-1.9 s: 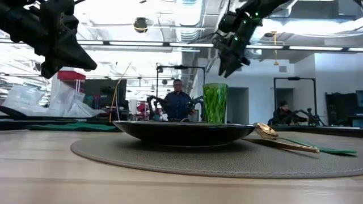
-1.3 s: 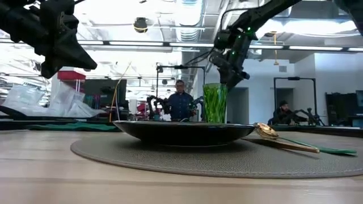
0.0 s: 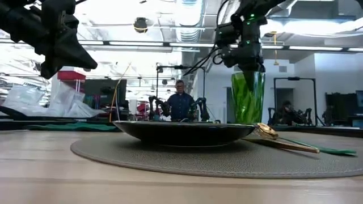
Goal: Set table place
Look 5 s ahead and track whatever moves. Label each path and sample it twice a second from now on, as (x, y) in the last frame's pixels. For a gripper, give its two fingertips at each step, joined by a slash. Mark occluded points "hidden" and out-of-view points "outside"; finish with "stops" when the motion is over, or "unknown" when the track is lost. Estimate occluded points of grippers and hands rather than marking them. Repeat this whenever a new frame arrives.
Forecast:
left gripper: (95, 68)/(98, 64) (95, 68)/(98, 64) (95, 69)/(97, 65) (95, 69)/(97, 65) (111, 82)/(114, 79) (125, 97)/(129, 96) (137, 117)/(140, 116) (140, 122)/(147, 121) (167, 99)/(174, 94) (154, 107)/(162, 104) (140, 116)/(150, 114)
right gripper: (250, 91)/(254, 91) (249, 88)/(254, 88) (251, 83)/(262, 80) (249, 76)/(255, 75) (258, 60)/(264, 62) (267, 50)/(272, 54) (274, 50)/(278, 54) stops

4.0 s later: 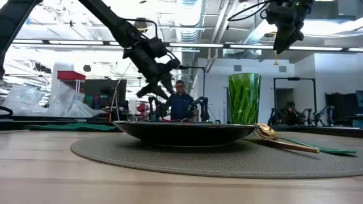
dark green cloth napkin: (82, 126) (82, 126) (82, 126) (82, 126) (82, 126) (82, 126) (81, 125) (80, 124) (78, 120) (75, 117) (71, 119)
left gripper: (167, 99)/(174, 94) (154, 107)/(162, 104) (140, 116)/(150, 114) (128, 124)/(142, 124) (134, 126)/(141, 126) (135, 125)/(138, 125) (126, 118)/(129, 118) (115, 111)/(119, 111) (101, 110)/(104, 110) (88, 110)/(91, 110) (85, 112)/(88, 112)
right gripper: (275, 50)/(278, 54) (274, 50)/(278, 53) (274, 49)/(278, 53) (274, 49)/(277, 53) (277, 50)/(280, 53) (278, 50)/(281, 53) (280, 50)/(283, 53) (281, 50)/(284, 53) (281, 50)/(285, 53) (282, 50)/(285, 53) (285, 50)/(289, 54)

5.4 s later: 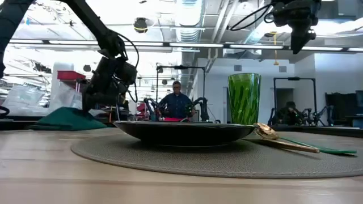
gold fork with green handle: hidden hidden hidden hidden hidden hidden hidden hidden (142, 109) (101, 108) (85, 113)
left gripper: (84, 112)/(87, 112) (81, 112)/(85, 114) (123, 113)/(131, 113) (161, 117)/(174, 115) (167, 121)/(180, 120) (167, 124)/(179, 123) (169, 125)/(176, 125) (163, 120)/(166, 120) (138, 110)/(141, 110) (97, 108)/(100, 108) (80, 114)/(83, 114)
right gripper: (292, 50)/(295, 54) (290, 48)/(294, 53) (289, 46)/(293, 51) (290, 42)/(294, 47) (293, 37)/(296, 43) (295, 31)/(298, 38) (296, 29)/(298, 36) (296, 29)/(298, 36) (297, 29)/(299, 36) (290, 27)/(293, 34) (287, 27)/(290, 34)

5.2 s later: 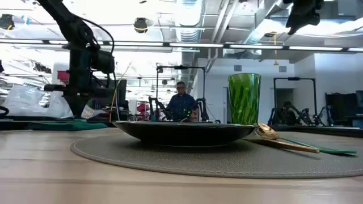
dark green cloth napkin: (67, 125) (67, 125) (67, 125) (67, 125) (67, 126) (67, 128) (62, 130) (57, 133) (53, 134) stops
gold fork with green handle: (81, 116) (80, 119) (79, 123) (79, 123) (79, 123) (83, 125) (76, 126) (68, 128) (62, 130) (59, 131) (59, 131)
left gripper: (76, 117)/(79, 117) (75, 120)/(78, 120) (71, 122)/(79, 122) (82, 118)/(85, 118) (73, 125)/(77, 125) (76, 126)/(82, 126) (69, 128)/(76, 127) (61, 129)/(70, 129) (56, 131)/(65, 130) (56, 131)/(65, 131) (109, 67)/(112, 65)
right gripper: (286, 27)/(289, 35) (286, 27)/(289, 35) (286, 27)/(289, 35) (286, 27)/(289, 35) (286, 27)/(289, 35) (286, 27)/(289, 35) (286, 25)/(289, 33) (286, 24)/(288, 31) (286, 22)/(289, 30) (288, 22)/(291, 30) (290, 17)/(292, 22)

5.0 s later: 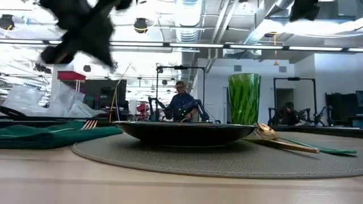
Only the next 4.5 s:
left gripper: (109, 67)/(112, 65) (100, 37)/(102, 33) (92, 63)/(95, 59) (91, 70)/(94, 66) (91, 72)/(94, 68) (91, 74)/(94, 70) stops
right gripper: (290, 17)/(292, 22) (305, 11)/(299, 21) (303, 12)/(296, 23) (302, 35)/(295, 44) (297, 42)/(292, 50) (293, 49)/(289, 56) (290, 53)/(287, 59) stops

